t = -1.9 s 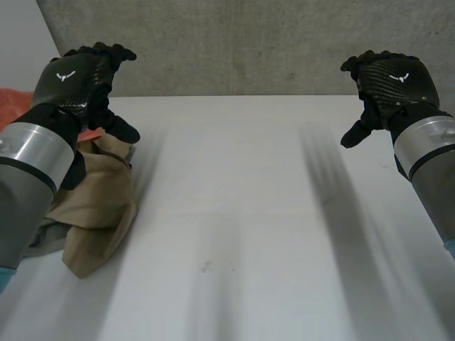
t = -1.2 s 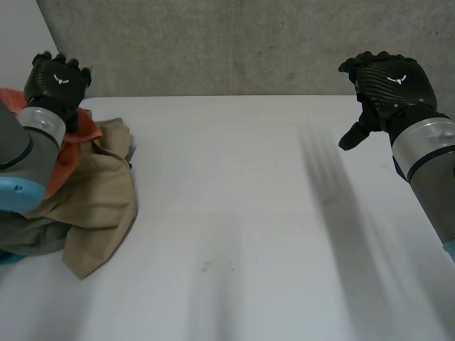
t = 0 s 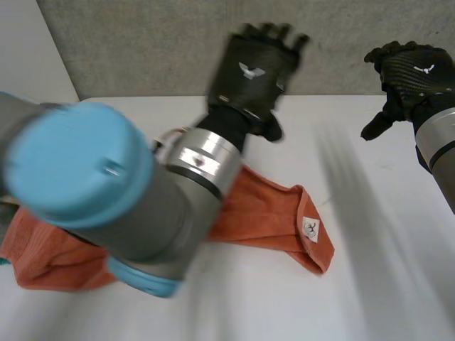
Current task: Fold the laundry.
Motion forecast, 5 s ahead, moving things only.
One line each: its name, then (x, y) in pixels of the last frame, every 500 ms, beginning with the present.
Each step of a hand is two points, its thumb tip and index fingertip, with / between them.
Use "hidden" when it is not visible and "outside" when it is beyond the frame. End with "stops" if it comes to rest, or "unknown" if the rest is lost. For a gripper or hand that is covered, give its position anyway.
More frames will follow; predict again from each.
orange towel: (146, 219) (151, 213) (152, 212) (153, 210) (181, 208) (228, 204) (274, 201) (264, 202) (277, 205) (279, 206) (302, 218)
left robot hand: (277, 136)/(306, 38) (110, 237)/(130, 175) (114, 258)/(134, 195) (117, 256)/(138, 193) (128, 259)/(151, 196) (144, 265)/(170, 204) (159, 271)/(189, 211) (161, 210)/(183, 168) (165, 269)/(189, 222) (164, 257)/(181, 222) (167, 192)/(184, 155)
right robot hand: (364, 136)/(366, 60) (312, 237)/(282, 179) (316, 210)/(303, 178) (338, 213)/(308, 168) (364, 212)/(331, 167) (394, 209)/(366, 171) (424, 206)/(400, 175) (427, 204)/(397, 169) (433, 199)/(408, 167) (424, 212)/(400, 180) (417, 295)/(356, 242)

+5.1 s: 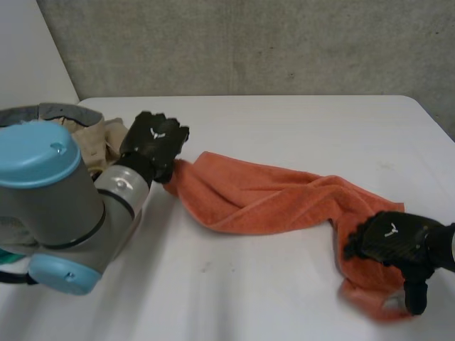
orange towel: (307, 220) (316, 202) (290, 179) (248, 172) (242, 163) (281, 190) (245, 46) (263, 119) (273, 162) (277, 189) (289, 166)
left robot hand: (168, 179)/(185, 142) (178, 105)/(196, 60) (179, 61)/(191, 28) (174, 0)/(185, 0) outside (175, 142)/(191, 117) (140, 21)/(146, 0) (151, 100)/(161, 73) (151, 151)/(164, 119) (140, 204)/(157, 171) (126, 266)/(149, 232)
right robot hand: (416, 312)/(347, 254) (379, 200)/(349, 153) (361, 158)/(350, 135) (347, 131)/(337, 84) (277, 165)/(269, 143) (370, 146)/(356, 128) (423, 28)/(416, 18) (395, 135)/(388, 110) (366, 212)/(359, 181) (365, 186)/(363, 173) outside

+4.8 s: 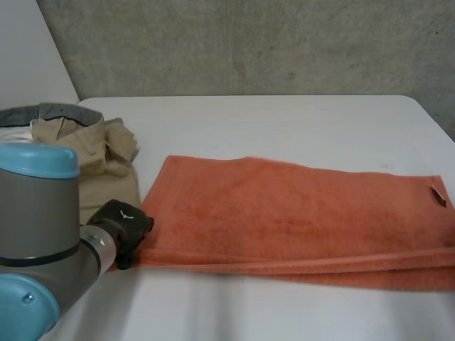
orange towel: (288, 225) (291, 76) (293, 120) (296, 212) (313, 185) (306, 179) (304, 178) (335, 185) (312, 186) (288, 185) (272, 185)
left robot hand: (126, 266)/(149, 232) outside outside (129, 267)/(154, 233) (174, 161)/(185, 140) (182, 131)/(190, 95) (178, 167)/(189, 127) (165, 166)/(178, 110) (171, 169)/(185, 109) (181, 171)/(196, 109) (191, 168)/(206, 103)
right robot hand: outside outside outside outside (453, 163)/(438, 136) (434, 149)/(427, 102) (431, 191)/(423, 163) (450, 149)/(443, 120) (353, 162)/(333, 117) (289, 181)/(263, 127) (269, 192)/(242, 137)

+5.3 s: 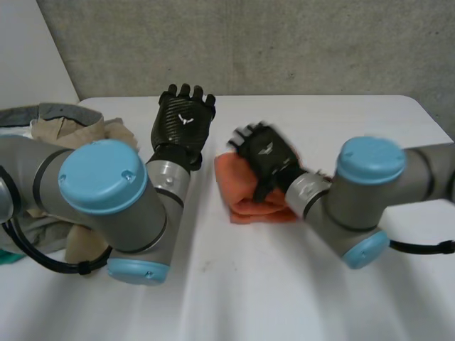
orange towel: (263, 185) (265, 185) (266, 185) (266, 185) (264, 185) (262, 183) (260, 180) (303, 170) (377, 156) (436, 144) (437, 146)
left robot hand: (197, 167)/(212, 99) (218, 199)/(235, 140) (235, 213)/(251, 159) (235, 195)/(250, 137) (227, 188)/(245, 123) (225, 196)/(244, 131) (223, 199)/(241, 134) (222, 202)/(241, 138) (220, 205)/(239, 142) (215, 199)/(233, 135) (195, 155)/(208, 82)
right robot hand: (257, 198)/(230, 143) (276, 204)/(259, 153) (289, 202)/(277, 154) (301, 194)/(290, 144) (304, 207)/(297, 160) (292, 213)/(285, 172) (283, 199)/(280, 167) outside outside outside outside

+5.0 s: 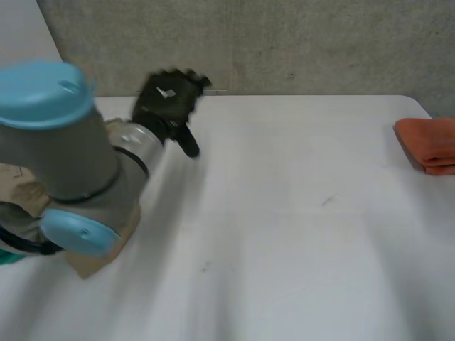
khaki shorts: (73, 179) (75, 183) (152, 194) (229, 204) (259, 206) (261, 200) (265, 193) (270, 187) (270, 188) (270, 187) (270, 179)
left robot hand: (195, 155)/(208, 82) (65, 151)/(75, 118) (110, 206)/(127, 165) (155, 262)/(178, 211) (173, 286)/(195, 241) (177, 243)/(194, 196) (184, 167)/(197, 109) (191, 92)/(200, 21) (197, 122)/(208, 51) (208, 296)/(223, 247) (204, 245)/(215, 208)
right robot hand: outside (322, 178)/(306, 129) (344, 204)/(321, 156) (365, 230)/(336, 183) (364, 242)/(340, 206) (356, 214)/(341, 179) (353, 165)/(346, 119) (350, 115)/(350, 58) (358, 148)/(341, 92) (387, 240)/(352, 202) (370, 221)/(346, 196)

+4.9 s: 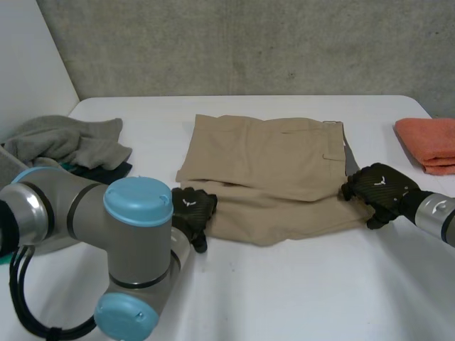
khaki shorts: (270, 180) (270, 174) (259, 217) (259, 201) (260, 201) (266, 197) (270, 174) (270, 175) (271, 175) (269, 175) (266, 175)
left robot hand: (202, 250)/(213, 211) (210, 224)/(223, 197) (164, 320)/(204, 274) (184, 205)/(203, 172) (171, 220)/(191, 185) (172, 213)/(193, 177) (190, 145)/(201, 110) (187, 160)/(199, 113) (184, 174)/(197, 117) (181, 183)/(194, 118) (178, 184)/(191, 116)
right robot hand: (370, 225)/(345, 197) (366, 207)/(349, 190) (400, 264)/(370, 233) (369, 253)/(336, 211) (369, 266)/(344, 232) (372, 223)/(350, 199) (352, 160)/(333, 131) (368, 168)/(353, 139) (385, 176)/(373, 147) (385, 184)/(374, 157) (359, 193)/(348, 171)

